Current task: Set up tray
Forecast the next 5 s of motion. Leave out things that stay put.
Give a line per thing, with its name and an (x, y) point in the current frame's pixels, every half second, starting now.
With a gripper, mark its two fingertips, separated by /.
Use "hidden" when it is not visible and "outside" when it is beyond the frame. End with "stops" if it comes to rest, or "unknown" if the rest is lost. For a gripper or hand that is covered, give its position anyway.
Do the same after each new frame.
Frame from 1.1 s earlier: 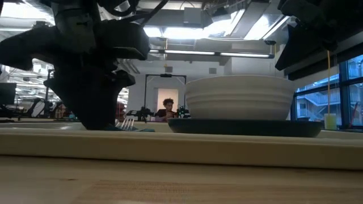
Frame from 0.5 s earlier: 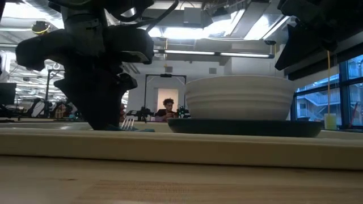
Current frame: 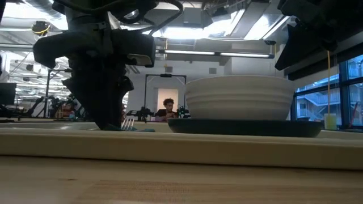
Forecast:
left gripper: (107, 132)/(116, 129) (110, 132)/(116, 129) (107, 127)/(114, 125) (104, 120)/(110, 119) (100, 121)/(110, 120) (97, 126)/(111, 124) (94, 131)/(112, 129) (96, 131)/(114, 128) (98, 131)/(116, 128) (108, 118)/(123, 116) (140, 68)/(143, 68)

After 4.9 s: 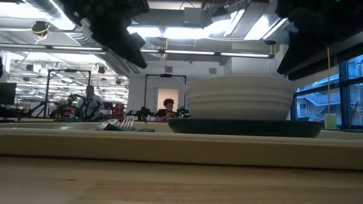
left gripper: (142, 68)/(146, 66) (130, 66)/(134, 67) (119, 68)/(121, 64) (109, 75)/(112, 71) (106, 70)/(109, 65) stops
right gripper: (281, 74)/(277, 71) (274, 66)/(270, 63) (269, 61)/(267, 58) (275, 65)/(272, 61) (281, 60)/(278, 56) (286, 56)/(284, 53) stops

